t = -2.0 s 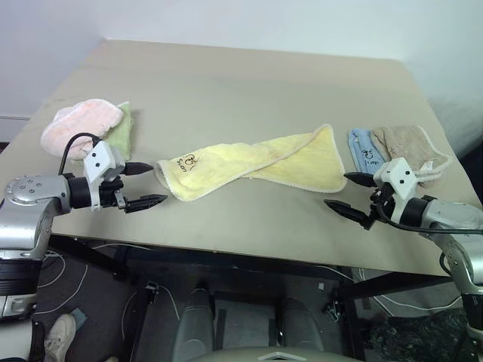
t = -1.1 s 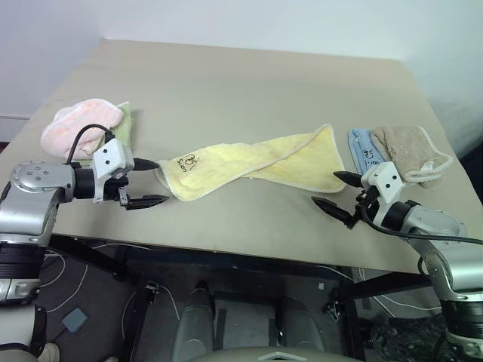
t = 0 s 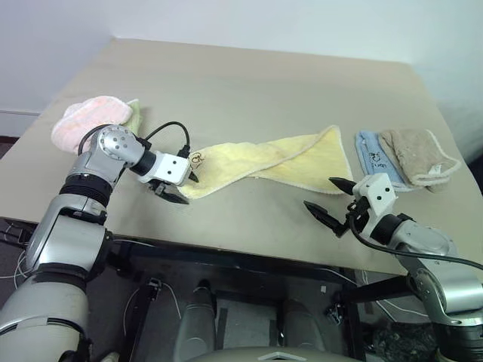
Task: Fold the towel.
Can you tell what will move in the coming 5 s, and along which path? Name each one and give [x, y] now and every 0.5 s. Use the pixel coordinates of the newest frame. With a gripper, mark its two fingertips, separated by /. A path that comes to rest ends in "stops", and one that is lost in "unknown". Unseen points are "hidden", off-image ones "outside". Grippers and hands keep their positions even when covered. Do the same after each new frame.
yellow towel: [263, 161] [263, 161] [244, 170] [234, 174] [229, 176] [229, 176] [237, 152] [239, 83] [234, 154] [229, 168] [219, 166]
left gripper: [198, 182]/[189, 204] [194, 187]/[192, 192] [163, 200]/[163, 207] [149, 207]/[150, 214] [149, 215]/[150, 222] [151, 217]/[152, 224] [153, 130]/[154, 133] [132, 31]/[134, 34] [131, 140]/[131, 143] [137, 158]/[137, 160] [137, 153]/[137, 155]
right gripper: [328, 178]/[303, 201] [327, 178]/[302, 201] [328, 146]/[306, 176] [307, 135]/[301, 163] [291, 136]/[294, 154] [290, 142]/[292, 146] [331, 110]/[332, 115] [356, 51]/[356, 56] [334, 178]/[335, 179] [320, 176]/[321, 180] [309, 143]/[309, 146]

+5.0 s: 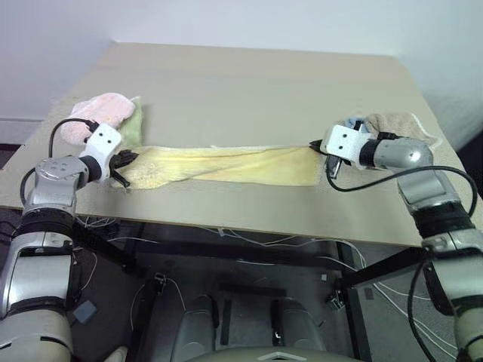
yellow towel: [219, 166] [220, 161] [219, 162] [219, 162] [220, 161] [214, 160] [216, 158] [269, 151] [230, 158] stops
left gripper: [137, 153]/[137, 155] [139, 161]/[140, 163] [123, 147]/[146, 164] [145, 122]/[171, 143] [175, 131]/[196, 155] [186, 148]/[203, 173] [189, 155]/[206, 179] [189, 155]/[208, 179] [193, 158]/[211, 182] [197, 166]/[215, 189] [189, 170]/[208, 182]
right gripper: [309, 143]/[309, 146] [297, 131]/[298, 135] [310, 106]/[300, 140] [323, 156]/[299, 167] [291, 170]/[285, 170] [283, 152]/[279, 149] [301, 154]/[300, 151] [358, 127]/[356, 124] [251, 151]/[249, 149] [251, 157]/[250, 155] [257, 155]/[256, 153]

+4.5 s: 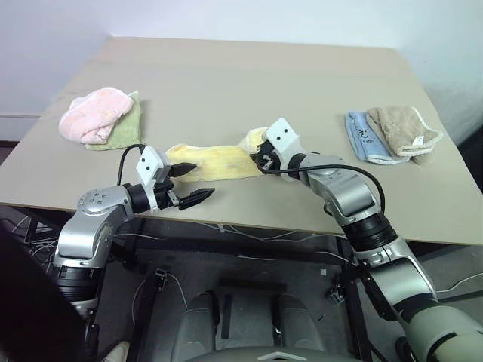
left gripper: [197, 166]/[215, 189] [189, 170]/[208, 182] [181, 173]/[202, 174] [191, 171]/[195, 172] [177, 150]/[181, 152] [198, 156]/[201, 158] [223, 164]/[225, 165] [248, 171]/[250, 173] [231, 161]/[233, 163] [208, 149]/[211, 151] [198, 153]/[201, 155]
right gripper: [251, 157]/[250, 155] [257, 155]/[256, 153] [263, 154]/[262, 151] [260, 123]/[259, 120] [266, 130]/[265, 127] [273, 142]/[272, 139] [281, 153]/[281, 150] [290, 164]/[289, 161] [273, 157]/[272, 154] [250, 151]/[249, 148] [248, 166]/[246, 163]

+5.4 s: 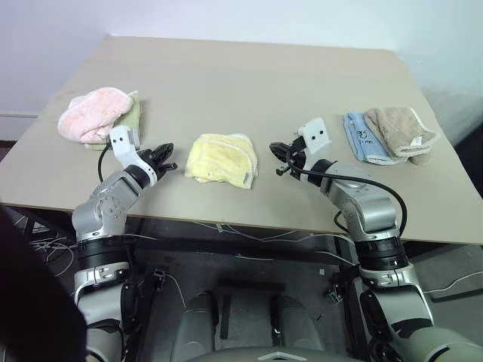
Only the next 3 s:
yellow towel: [222, 159] [222, 159] [220, 159] [233, 154] [371, 77] [396, 104] [417, 126]
left gripper: [170, 143]/[173, 145] [170, 146]/[174, 146] [178, 143]/[182, 144] [186, 145]/[190, 146] [204, 144]/[208, 145] [211, 151]/[215, 152] [217, 158]/[220, 159]
right gripper: [270, 147]/[269, 145] [266, 154]/[244, 160] [230, 166]/[225, 161] [248, 158]/[245, 155] [382, 81]/[380, 77] [395, 109]/[398, 101] [417, 138]/[426, 121]

